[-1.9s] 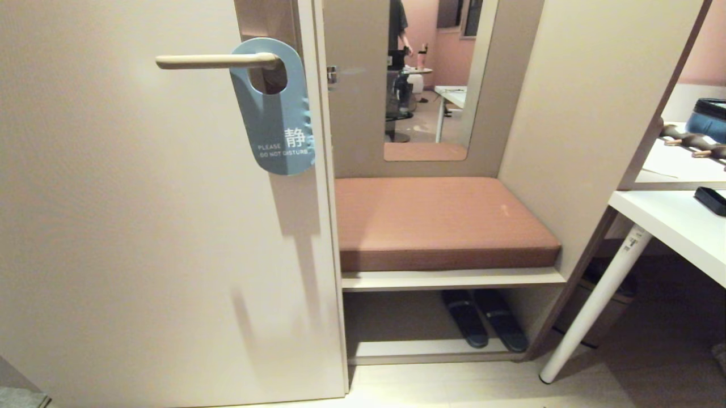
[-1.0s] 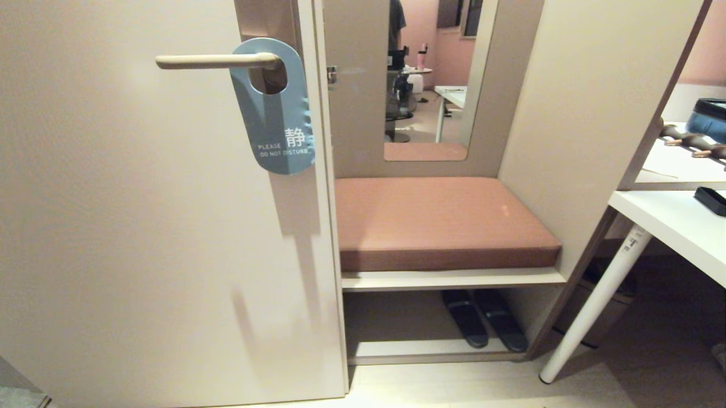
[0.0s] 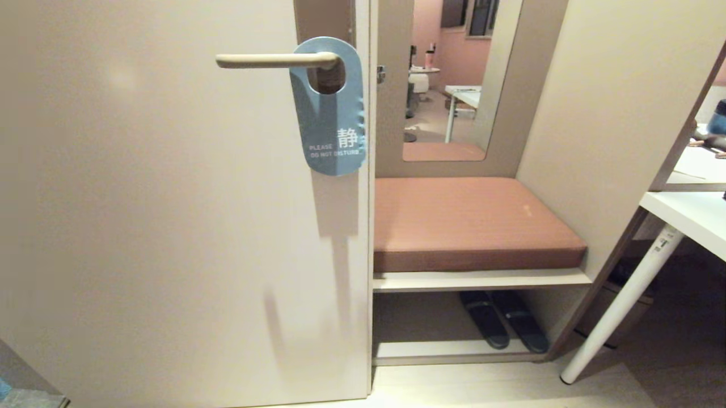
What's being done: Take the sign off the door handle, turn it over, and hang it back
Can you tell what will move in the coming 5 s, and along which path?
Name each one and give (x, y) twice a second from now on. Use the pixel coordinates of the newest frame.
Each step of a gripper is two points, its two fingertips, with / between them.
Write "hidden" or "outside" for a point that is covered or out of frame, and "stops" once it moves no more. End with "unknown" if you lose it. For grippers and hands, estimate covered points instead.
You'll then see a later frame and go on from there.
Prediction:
blue do-not-disturb door sign: (330, 108) (367, 108) stops
robot's right gripper: outside outside outside outside outside outside outside (704, 117)/(705, 117) (573, 120)/(574, 120) (529, 144)/(530, 144) (513, 158)/(522, 152)

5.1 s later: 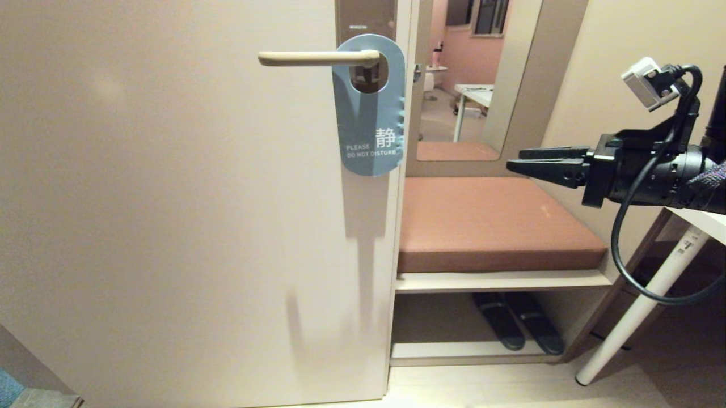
blue do-not-disturb door sign: (370, 108) (370, 108) (370, 108) (370, 108) (369, 107) (369, 107) (357, 108) (345, 109) (348, 111) (344, 111) (342, 111)
robot's right gripper: (508, 160)/(520, 151) (470, 166)/(480, 144) (419, 135)/(431, 106) (395, 137)/(409, 109) (380, 140)/(396, 112) (371, 145)/(387, 117) (360, 147)/(377, 116) (365, 152)/(381, 119) (362, 151)/(378, 117) (361, 149)/(377, 113) (372, 165)/(385, 128)

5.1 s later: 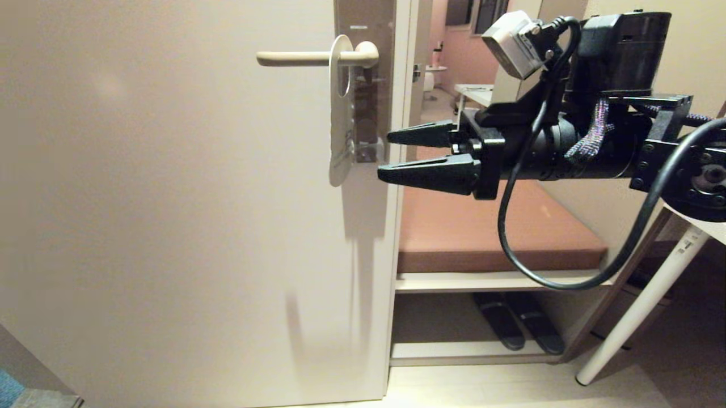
robot's right gripper: (373, 168)/(385, 132) (350, 151)/(384, 130) (314, 155)/(372, 133) (306, 138)/(378, 122) (302, 139)/(381, 124) (296, 131)/(379, 119) (289, 115)/(376, 108) (295, 117)/(379, 112) (295, 116)/(379, 112) (305, 111)/(362, 107) (330, 111)/(331, 111)

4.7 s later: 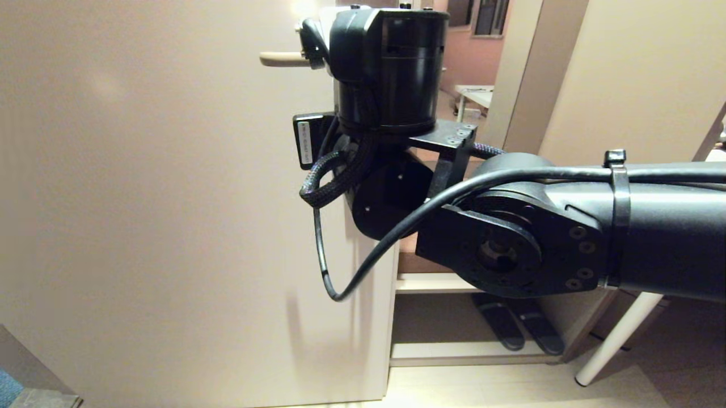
blue do-not-disturb door sign: (344, 110) (338, 111) hidden hidden hidden hidden hidden hidden hidden (283, 93) (264, 104)
robot's right gripper: (312, 111)/(354, 108) (329, 112)/(331, 112) (325, 111)/(326, 111) (314, 106)/(316, 106) (308, 111)/(310, 111) (299, 114)/(301, 114) (290, 116)/(291, 116) (281, 120)/(283, 119) (292, 106)/(293, 105) (280, 99)/(281, 99) (256, 107)/(258, 106)

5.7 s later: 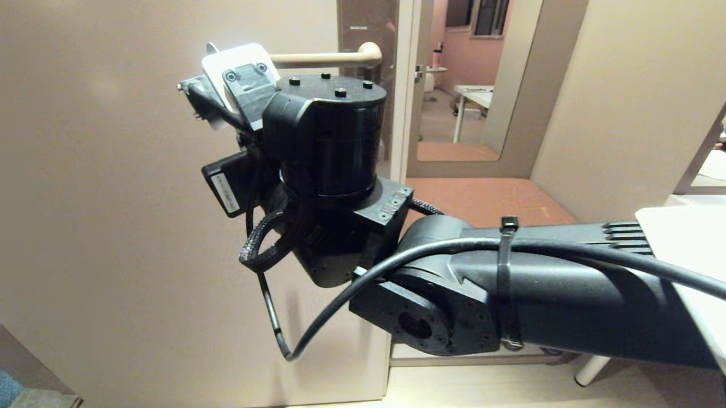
blue do-not-disturb door sign: (236, 120) (324, 117) (432, 109) (571, 96) (673, 86) hidden hidden hidden (709, 391) (707, 407) (712, 407)
robot's right gripper: (239, 130)/(241, 129) (308, 130)/(309, 129) (428, 123)/(429, 123) (550, 114)/(552, 114) (701, 99)/(704, 99) outside outside outside outside outside outside

